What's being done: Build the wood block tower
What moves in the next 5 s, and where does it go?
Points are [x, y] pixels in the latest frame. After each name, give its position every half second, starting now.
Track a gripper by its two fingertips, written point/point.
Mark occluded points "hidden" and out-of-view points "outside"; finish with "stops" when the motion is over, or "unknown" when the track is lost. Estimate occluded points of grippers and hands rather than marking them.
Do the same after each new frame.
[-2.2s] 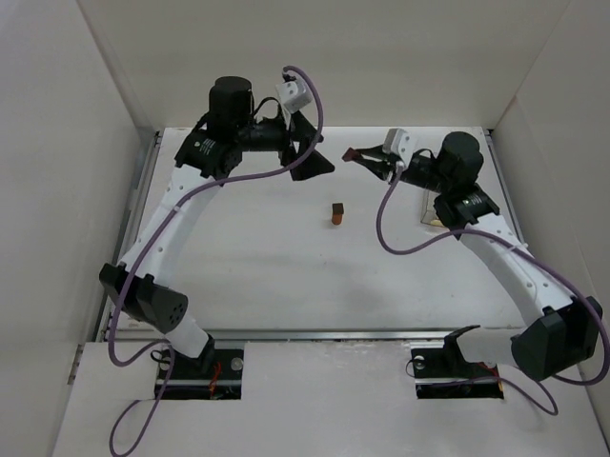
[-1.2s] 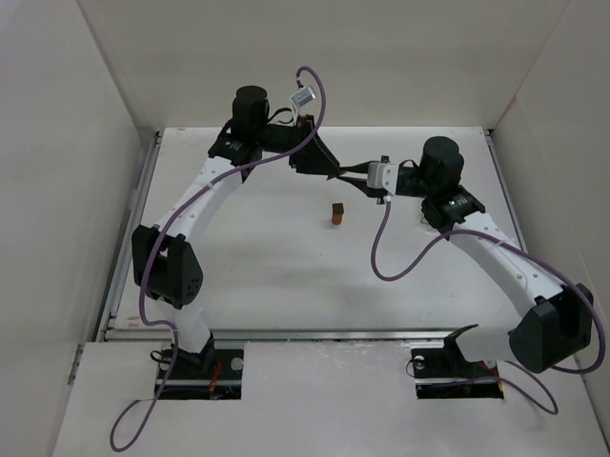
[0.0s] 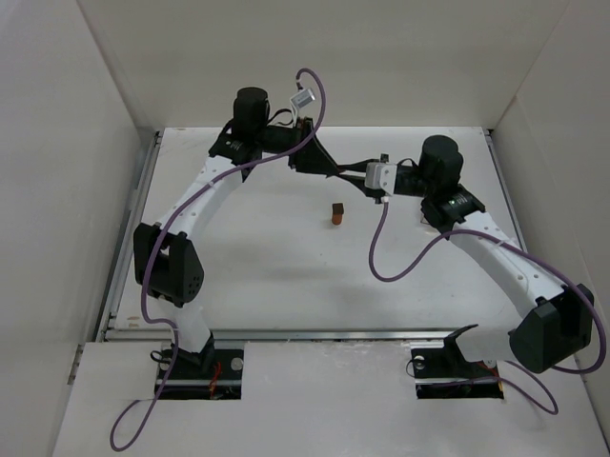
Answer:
reddish-brown triangular wood block: [334, 172] hidden [341, 198] [345, 203] [344, 204] [342, 203] [342, 202] [342, 204] [341, 206] stops
robot's left gripper: [339, 168]/[339, 171] [328, 170]/[331, 176] [342, 196]/[344, 206] [346, 195]/[348, 204] [344, 201]/[347, 209] [341, 197]/[344, 206] [342, 197]/[344, 205] [343, 195]/[346, 204] [341, 201]/[343, 209] stops
robot's right gripper: [335, 173]/[336, 168] [337, 188]/[344, 148] [372, 212]/[389, 177] [385, 220]/[408, 189] [387, 226]/[410, 195] [386, 226]/[410, 196] [386, 227]/[408, 196] stops

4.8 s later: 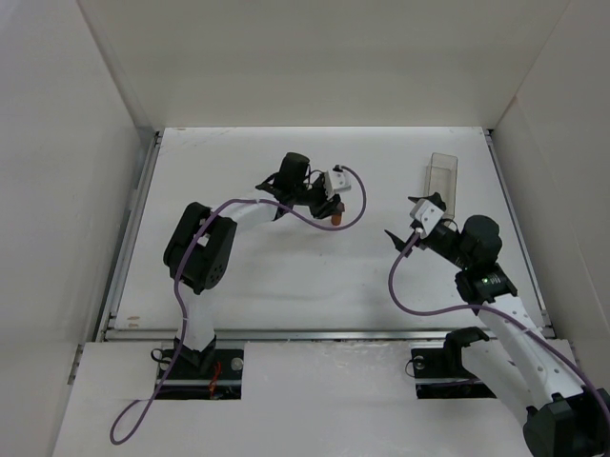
robot's left gripper: [339, 201]/[341, 210] [339, 202]/[341, 211] [339, 202]/[341, 211] [338, 201]/[340, 212] [338, 198]/[341, 212] [339, 191]/[343, 211] [338, 189]/[343, 215] [286, 145]/[304, 167] [245, 180]/[268, 198] [243, 178]/[267, 196] [242, 176]/[267, 193]
robot's right gripper: [384, 228]/[406, 198] [384, 229]/[405, 199] [384, 230]/[405, 200] [384, 230]/[405, 200] [384, 231]/[405, 200] [384, 230]/[405, 201] [386, 192]/[413, 167] [359, 174]/[374, 151] [336, 209]/[339, 189] [333, 213]/[335, 197] [333, 211]/[334, 197]

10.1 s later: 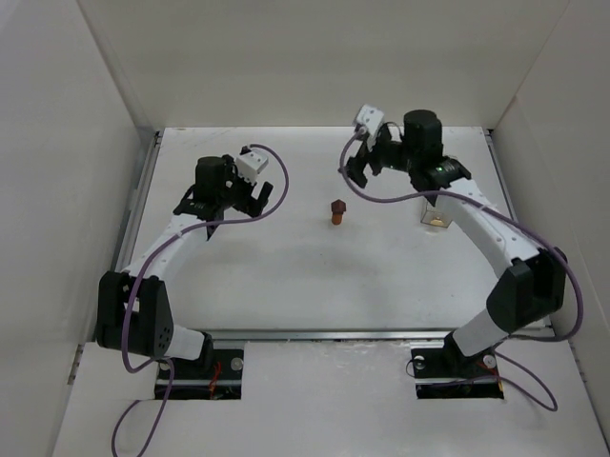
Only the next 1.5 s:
robot's right gripper: [339, 168]/[355, 138] [473, 146]/[499, 169] [468, 150]/[493, 173] [466, 149]/[492, 173]

